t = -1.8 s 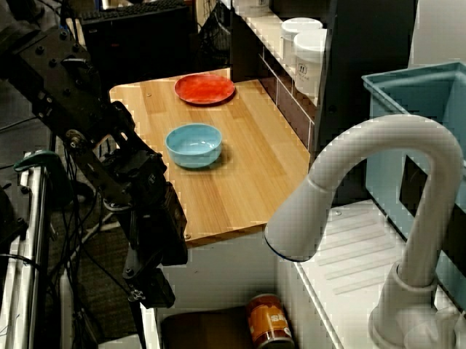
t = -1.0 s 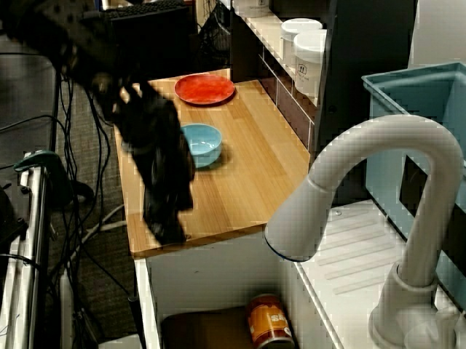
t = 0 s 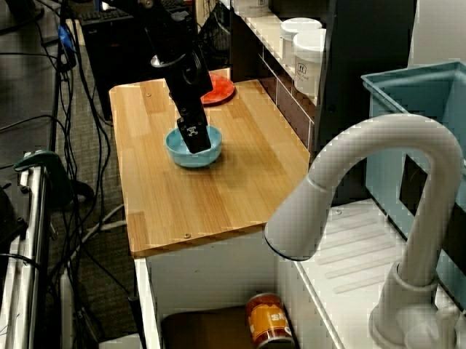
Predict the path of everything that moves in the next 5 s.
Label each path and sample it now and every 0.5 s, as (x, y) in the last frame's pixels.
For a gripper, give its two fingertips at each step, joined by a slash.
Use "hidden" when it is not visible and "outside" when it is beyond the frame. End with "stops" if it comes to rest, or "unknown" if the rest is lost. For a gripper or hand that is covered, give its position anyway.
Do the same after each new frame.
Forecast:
light blue bowl: (194, 145) (195, 149) (205, 158) (226, 175) (218, 193) (214, 190) (210, 187) (206, 184) (206, 184) (205, 182) (195, 169)
black robot gripper: (200, 151)/(191, 132) (195, 176)/(189, 155) (214, 201)/(205, 176) (243, 223)/(231, 195) (232, 251)/(221, 220) (227, 236)/(217, 208) (223, 221)/(213, 196) (219, 207)/(208, 183) (220, 212)/(209, 189) (218, 217)/(210, 196) (205, 196)/(202, 185)

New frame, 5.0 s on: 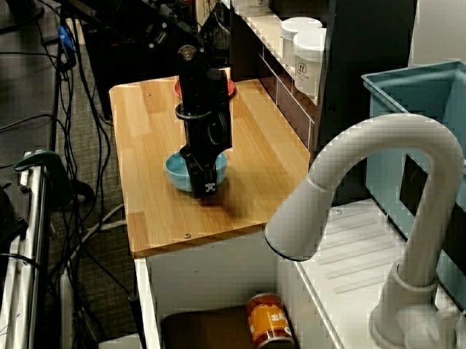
light blue bowl: (195, 169) (167, 142) (153, 122) (146, 105) (152, 105) (154, 107) (154, 107) (154, 107) (154, 107) (155, 108) (155, 133)
black robot gripper: (205, 196)/(202, 185) (177, 163)/(174, 154) (165, 140)/(161, 132) (160, 122)/(157, 115) (164, 126)/(157, 113) (166, 118)/(157, 103) (159, 99)/(151, 86) (155, 96)/(148, 84) (154, 103)/(148, 93) (152, 112)/(149, 103) (157, 129)/(156, 123)

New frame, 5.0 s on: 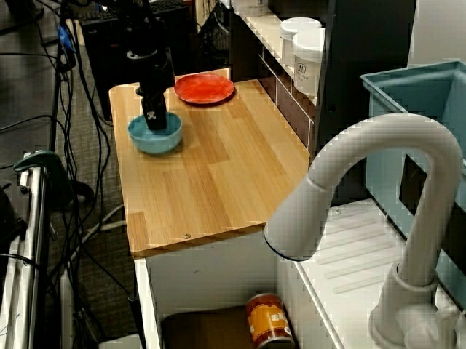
light blue bowl: (155, 133) (172, 160) (174, 181) (174, 190) (174, 190) (174, 190) (174, 190) (174, 190) (174, 190) (174, 190) (192, 185)
black robot gripper: (157, 129)/(156, 123) (175, 154)/(174, 146) (177, 174)/(177, 166) (176, 179)/(175, 168) (175, 180)/(173, 164) (174, 184)/(172, 164) (167, 184)/(166, 164) (166, 179)/(164, 167) (172, 189)/(171, 179) (180, 204)/(179, 192) (206, 197)/(204, 187)

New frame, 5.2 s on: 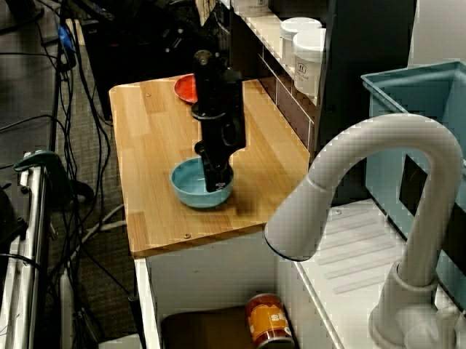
light blue bowl: (202, 182) (215, 176) (216, 168) (203, 154) (190, 140) (189, 129) (188, 117) (185, 108) (170, 108) (149, 111) (145, 114)
black robot gripper: (218, 192)/(216, 182) (232, 178)/(229, 170) (225, 166)/(222, 159) (208, 153)/(205, 146) (190, 139)/(187, 132) (188, 128)/(186, 122) (187, 117)/(184, 112) (183, 109)/(180, 104) (166, 112)/(164, 106) (145, 115)/(143, 109) (139, 119)/(137, 113)

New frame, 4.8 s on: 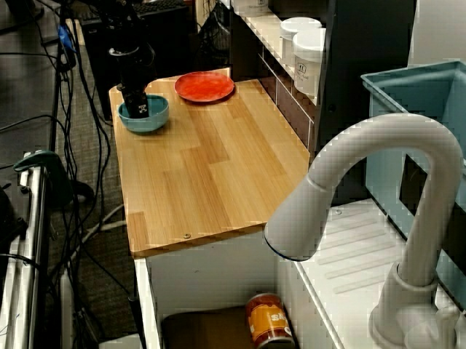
light blue bowl: (143, 113) (148, 117) (158, 130) (159, 151) (163, 171) (165, 180) stops
black robot gripper: (139, 118)/(137, 112) (142, 123)/(141, 117) (159, 140)/(157, 133) (161, 160)/(158, 153) (164, 183)/(162, 175) (166, 190)/(164, 181) (165, 175)/(164, 167) (165, 160)/(163, 152) (165, 145)/(162, 138) (157, 140)/(154, 133) (157, 150)/(154, 143)

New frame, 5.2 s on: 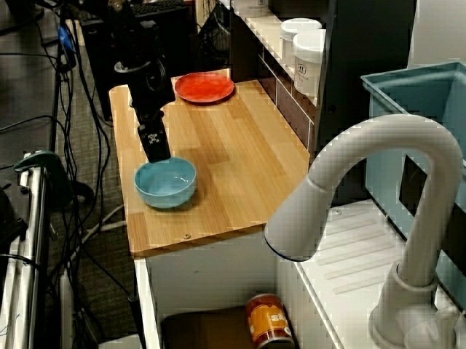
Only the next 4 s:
light blue bowl: (165, 182) (165, 181) (165, 181) (163, 168) (160, 156) (164, 139) (159, 120) (155, 113) (154, 112)
black robot gripper: (159, 161)/(157, 153) (160, 172)/(158, 164) (160, 182)/(159, 174) (159, 166)/(158, 158) (158, 150)/(156, 143) (162, 134)/(160, 127) (158, 116)/(156, 109) (156, 108)/(152, 98) (167, 107)/(159, 93)

